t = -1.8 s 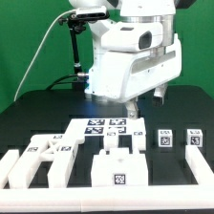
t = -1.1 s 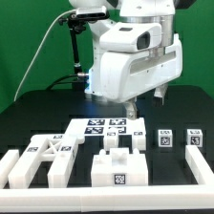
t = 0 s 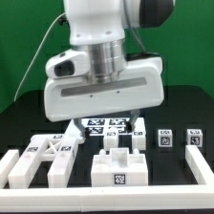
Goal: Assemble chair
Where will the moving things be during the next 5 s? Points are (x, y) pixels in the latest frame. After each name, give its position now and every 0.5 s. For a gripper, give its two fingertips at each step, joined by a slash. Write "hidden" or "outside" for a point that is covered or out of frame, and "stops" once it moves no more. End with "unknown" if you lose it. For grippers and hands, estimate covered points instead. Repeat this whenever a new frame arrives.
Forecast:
white chair seat: (119, 168) (119, 168) (124, 168) (128, 168) (128, 168) (144, 172) (160, 175) (173, 177) stops
gripper: (89, 139)/(124, 134) (80, 162)/(115, 159) (86, 169)/(115, 166) (100, 168)/(101, 168) (100, 168)/(101, 168) (114, 172)/(116, 172) (139, 178)/(141, 177) (140, 179)/(145, 178) (127, 180)/(158, 177) (124, 180)/(161, 177) (120, 153)/(157, 149)

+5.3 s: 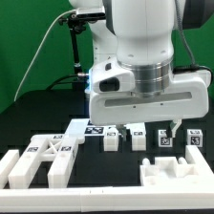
white chair leg: (139, 139) (139, 139) (139, 139) (139, 139) (139, 139) (141, 139) (142, 136) (145, 122) (163, 111) (167, 119) (189, 134)
gripper: (130, 140)/(165, 137) (130, 134)/(163, 131) (124, 128)/(154, 126) (127, 137)/(157, 136) (127, 140)/(157, 139) (136, 140)/(148, 139) (136, 139)/(148, 139) (139, 114)/(153, 113) (153, 110)/(169, 108) (159, 108)/(176, 106) (178, 115)/(197, 112)

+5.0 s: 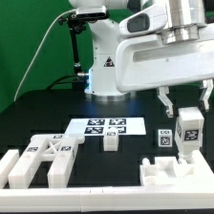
white chair leg: (189, 134) (188, 140) (192, 150) (196, 157) (195, 160) stops
gripper: (178, 115)/(197, 112) (176, 121)/(195, 118) (180, 133)/(198, 130) (186, 139)/(203, 136) (185, 143)/(202, 141) (176, 145)/(211, 140) (174, 145)/(212, 140) (184, 151)/outside (170, 158)/(211, 151) (180, 155)/(208, 151) (185, 153)/(203, 154)

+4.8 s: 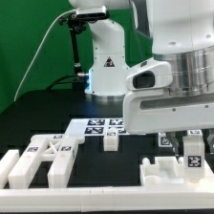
gripper: (185, 154)/(204, 152) (186, 151)/(201, 155) (189, 150)/(202, 158) (179, 152)/outside (183, 155)/outside (190, 153)/(210, 154) (195, 152)/(206, 158) (180, 154)/(211, 158) (175, 157)/outside (186, 158)/(209, 155) (185, 156)/(201, 159)

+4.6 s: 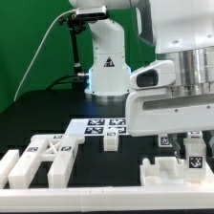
white chair leg: (195, 162) (195, 162) (195, 163) (194, 163) (193, 163) (190, 163) (194, 164) stops
gripper: (186, 158)/(207, 156) (185, 155)/(199, 159) (184, 154)/(198, 161) (170, 153)/(211, 154) (168, 158)/(209, 152) (180, 155)/(199, 155) (194, 153)/(204, 160) (190, 154)/(204, 165) (179, 156)/outside (182, 159)/(211, 161) (189, 157)/(203, 162)

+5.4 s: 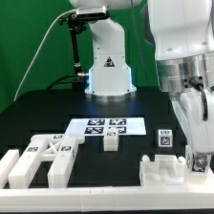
white chair leg: (197, 164) (195, 165) (195, 165) (195, 165) (194, 165) stops
gripper: (197, 156)/(201, 163) (184, 157)/(209, 166) (180, 158)/outside (182, 165)/(211, 164) (186, 163)/(203, 166) (192, 161)/(197, 169) (192, 160)/(195, 171) (182, 143)/(189, 159) (176, 140)/(183, 155) (142, 134)/(158, 144) (138, 136)/(165, 143)

